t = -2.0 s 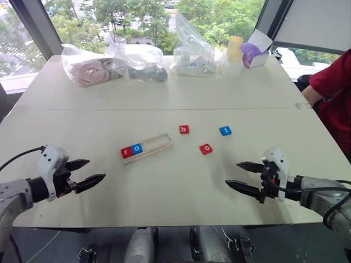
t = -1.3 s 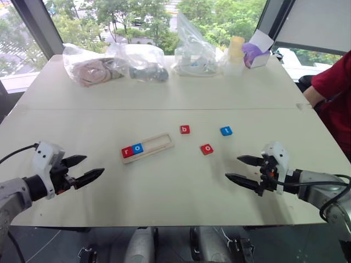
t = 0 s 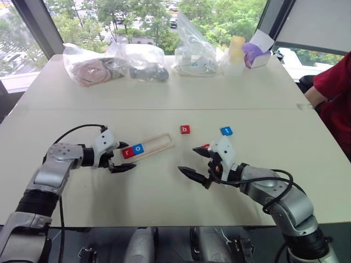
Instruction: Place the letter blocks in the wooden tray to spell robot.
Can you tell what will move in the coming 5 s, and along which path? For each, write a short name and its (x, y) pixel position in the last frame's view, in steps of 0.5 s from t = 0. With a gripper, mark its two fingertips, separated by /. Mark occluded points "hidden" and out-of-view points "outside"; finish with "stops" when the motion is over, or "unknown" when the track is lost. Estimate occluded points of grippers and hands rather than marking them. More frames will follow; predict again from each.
wooden tray: (147, 148) (154, 154) (168, 163) (167, 163) (166, 163) (164, 163) (164, 163) (165, 163) stops
red letter r block: (128, 153) (135, 156) (150, 161) (148, 161) (147, 162) (145, 163) (145, 163) (145, 163) (147, 162) stops
blue letter o block: (138, 149) (147, 153) (162, 161) (161, 161) (160, 162) (158, 162) (158, 162) (159, 162) stops
red letter b block: (184, 129) (184, 129) (184, 129) (184, 129) (182, 130) (191, 135) (225, 149) (234, 159) (235, 161) (237, 162) (214, 155)
left gripper: (129, 145)/(137, 165) (135, 148)/(139, 167) (152, 153)/(150, 174) (147, 153)/(148, 175) (137, 150)/(142, 173) (140, 144)/(148, 167) (154, 141)/(161, 164) (160, 139)/(166, 163) (156, 139)/(160, 165) (152, 139)/(155, 167) (137, 143)/(141, 169)
right gripper: (192, 149)/(178, 167) (207, 141)/(191, 156) (226, 135)/(207, 146) (201, 128)/(185, 137) (180, 125)/(172, 133) (191, 132)/(186, 139) (225, 145)/(218, 153) (234, 154)/(228, 164) (238, 153)/(232, 169) (242, 151)/(236, 173) (215, 147)/(211, 164)

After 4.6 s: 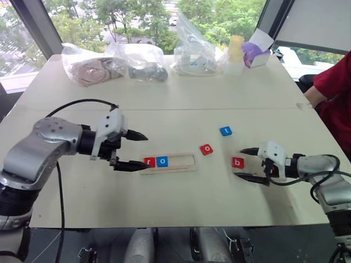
red letter b block: (237, 162) (208, 153) (183, 149) (175, 159) (170, 161) (170, 161) (171, 161) (171, 161) (171, 161) (170, 161) (167, 161)
red letter o block: (206, 149) (206, 149) (206, 149) hidden hidden hidden (206, 149) (203, 150) (201, 150) (235, 155) (238, 155)
left gripper: (148, 139)/(151, 166) (134, 144)/(138, 169) (122, 149)/(128, 173) (119, 152)/(127, 175) (119, 150)/(129, 172) (125, 151)/(135, 174) (137, 146)/(146, 169) (147, 143)/(155, 167) (157, 140)/(165, 164) (163, 139)/(167, 165) (163, 144)/(169, 168)
right gripper: (239, 151)/(234, 174) (208, 145)/(205, 162) (182, 143)/(181, 155) (174, 153)/(173, 165) (169, 153)/(168, 165) (179, 141)/(174, 156) (205, 129)/(193, 144) (206, 138)/(194, 148) (206, 146)/(195, 153) (234, 150)/(226, 156) (235, 148)/(225, 152)

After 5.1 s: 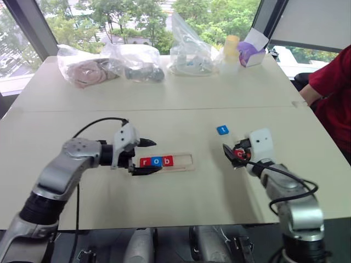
red letter o block: (240, 155) (237, 154) (234, 154) (219, 155) (201, 157) (183, 159) stops
left gripper: (157, 144)/(163, 168) (149, 145)/(155, 169) (142, 146)/(148, 170) (140, 148)/(146, 172) (136, 150)/(143, 174) (133, 152)/(141, 176) (136, 148)/(144, 172) (139, 144)/(147, 168) (143, 140)/(151, 164) (154, 131)/(163, 155) (162, 128)/(171, 151)
right gripper: (236, 145)/(223, 144) (235, 147)/(227, 152) (235, 149)/(231, 159) (219, 149)/(216, 161) (200, 151)/(198, 163) (182, 153)/(180, 165) (192, 142)/(186, 155) (204, 129)/(193, 144) (216, 117)/(201, 133) (228, 123)/(214, 133) (228, 127)/(219, 135)

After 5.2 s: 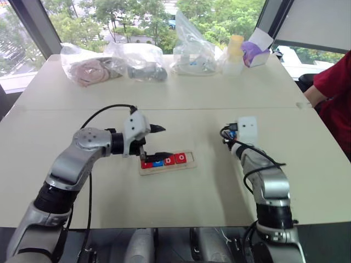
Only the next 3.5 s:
blue letter t block: (233, 133) (227, 152) (226, 156) (226, 156) (215, 156) (196, 155) (191, 155) (187, 156)
left gripper: (166, 130)/(174, 154) (173, 141)/(178, 167) (143, 146)/(149, 171) (120, 149)/(127, 172) (118, 155)/(126, 177) (121, 154)/(129, 176) stops
right gripper: (231, 129)/(225, 136) (224, 145)/(214, 146) (232, 144)/(223, 160) (227, 148)/(224, 167) (215, 150)/(213, 163) (195, 149)/(195, 161) (190, 149)/(191, 160) (185, 150)/(186, 161)

